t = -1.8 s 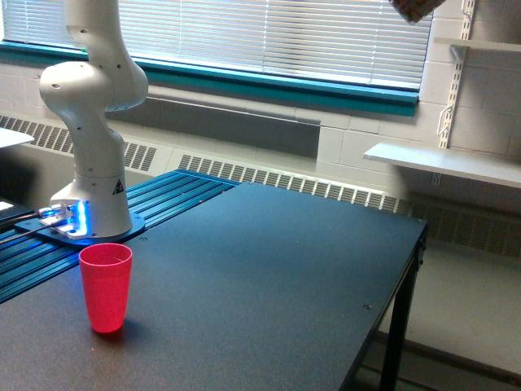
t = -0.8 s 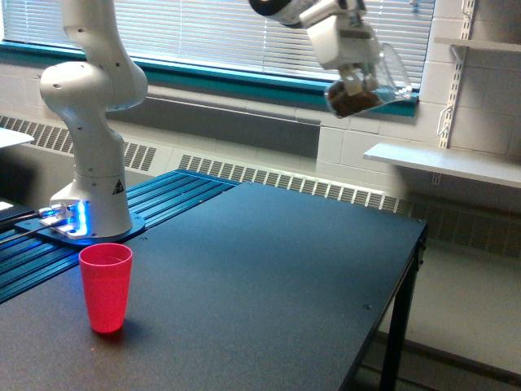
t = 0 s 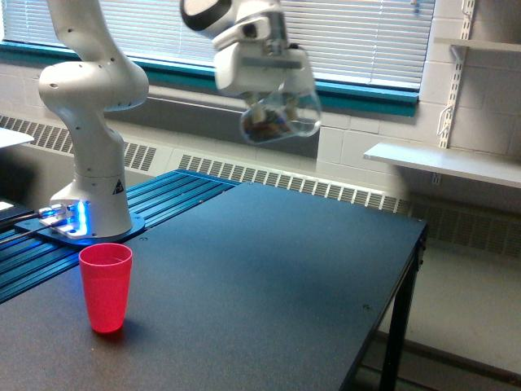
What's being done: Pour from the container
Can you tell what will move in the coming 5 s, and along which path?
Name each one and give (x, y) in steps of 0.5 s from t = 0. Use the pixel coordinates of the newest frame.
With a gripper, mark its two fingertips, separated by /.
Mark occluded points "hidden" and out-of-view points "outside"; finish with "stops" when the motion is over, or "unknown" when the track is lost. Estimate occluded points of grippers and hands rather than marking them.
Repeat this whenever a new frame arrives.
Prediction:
clear plastic cup: (282, 115) (247, 128) (212, 140) (178, 151) (149, 163) (130, 180) (124, 198) (118, 206) (103, 211) (98, 218) (103, 221)
brown almonds: (265, 127) (237, 137) (207, 147) (179, 156) (156, 166) (138, 181) (132, 196) (126, 204) (112, 210) (108, 217) (110, 226)
gripper: (276, 119)/(279, 119) (238, 137)/(242, 137) (208, 145)/(212, 145) (179, 155)/(184, 155) (155, 164)/(159, 163) (138, 178)/(142, 178) (130, 195)/(135, 195) (127, 201)/(131, 201) (113, 206)/(117, 205) (106, 211)/(111, 210) (112, 216)/(116, 215)

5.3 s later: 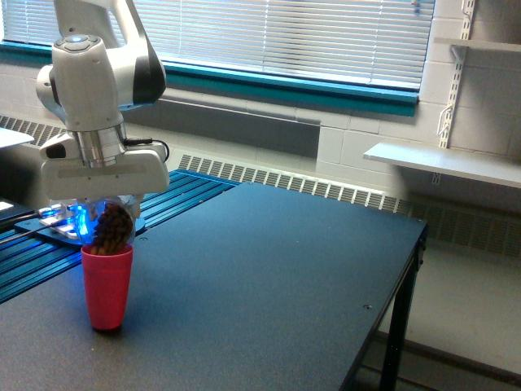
clear plastic cup: (107, 222) (106, 220) (106, 219) (105, 218) (106, 214) (104, 213) (103, 212) (103, 212) (107, 212) stops
brown almonds: (112, 231) (112, 229) (112, 228) (112, 227) (112, 223) (110, 250) (109, 282) (108, 303) (107, 310) (107, 313) (107, 315)
gripper: (113, 216)/(118, 216) (113, 216)/(118, 215) (112, 214)/(116, 214) (112, 212)/(116, 212) (112, 207)/(116, 207) (111, 204)/(116, 204) (109, 203)/(114, 203) (107, 203)/(112, 203) (111, 203)/(115, 203) stops

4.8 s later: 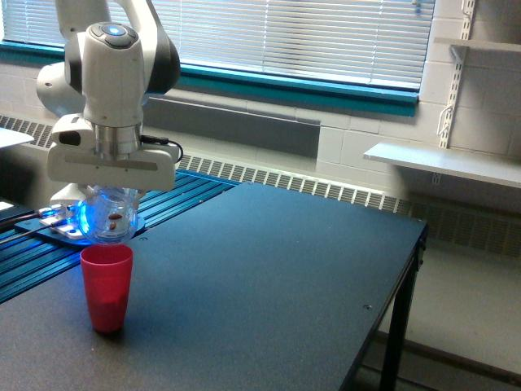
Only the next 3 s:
clear plastic cup: (110, 212) (108, 211) (114, 207) (119, 202) (130, 198) (176, 209) (213, 218)
gripper: (111, 204)/(116, 204) (111, 201)/(115, 202) (112, 200)/(117, 201) (121, 193)/(126, 193) (123, 189)/(128, 189) (151, 194)/(155, 193) (217, 214)/(221, 213)

